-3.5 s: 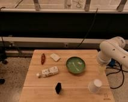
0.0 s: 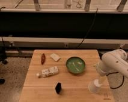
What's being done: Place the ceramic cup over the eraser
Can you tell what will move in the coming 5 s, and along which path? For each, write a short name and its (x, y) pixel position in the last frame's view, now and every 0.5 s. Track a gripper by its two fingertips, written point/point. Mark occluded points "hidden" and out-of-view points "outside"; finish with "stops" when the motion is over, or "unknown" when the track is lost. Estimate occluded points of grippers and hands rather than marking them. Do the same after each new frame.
white ceramic cup: (95, 86) (95, 86) (95, 86) (95, 86) (95, 86) (95, 86) (94, 86) (94, 86) (93, 86) (93, 86) (92, 86)
robot's right gripper: (99, 83)/(91, 68) (98, 84)/(90, 69) (98, 85)/(90, 70) (100, 86)/(91, 71) (103, 90)/(93, 75) (102, 92)/(92, 77) (100, 92)/(91, 78) (97, 86)/(94, 83) (97, 87)/(94, 83) (98, 89)/(92, 81) (96, 87)/(92, 82)

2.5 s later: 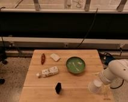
white ceramic cup: (95, 86) (94, 86) (94, 86) (93, 86) (93, 86) (92, 86) (92, 86) (91, 86) (91, 86) (88, 85) (85, 84)
robot's right gripper: (102, 92)/(92, 77) (100, 92)/(91, 78) (97, 86)/(94, 83) (97, 87)/(94, 83) (98, 89)/(92, 81) (96, 87)/(92, 82) (96, 87)/(91, 82) (93, 85)/(90, 82) (91, 83)/(89, 82) (89, 82)/(87, 81) (86, 81)/(84, 80)

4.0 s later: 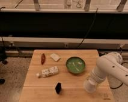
white ceramic cup: (91, 86) (88, 85) (85, 84) (83, 83) (80, 83) (78, 82) (75, 81) (73, 80) (70, 80) (70, 80) (65, 83)
robot's right gripper: (91, 83)/(89, 82) (89, 82)/(87, 81) (86, 81)/(84, 80) (83, 80)/(81, 79) (80, 79)/(78, 78) (77, 79)/(75, 78) (74, 79)/(72, 78) (72, 79)/(71, 78) (71, 80)/(69, 79) (71, 80)/(69, 79) (65, 82)/(63, 81)

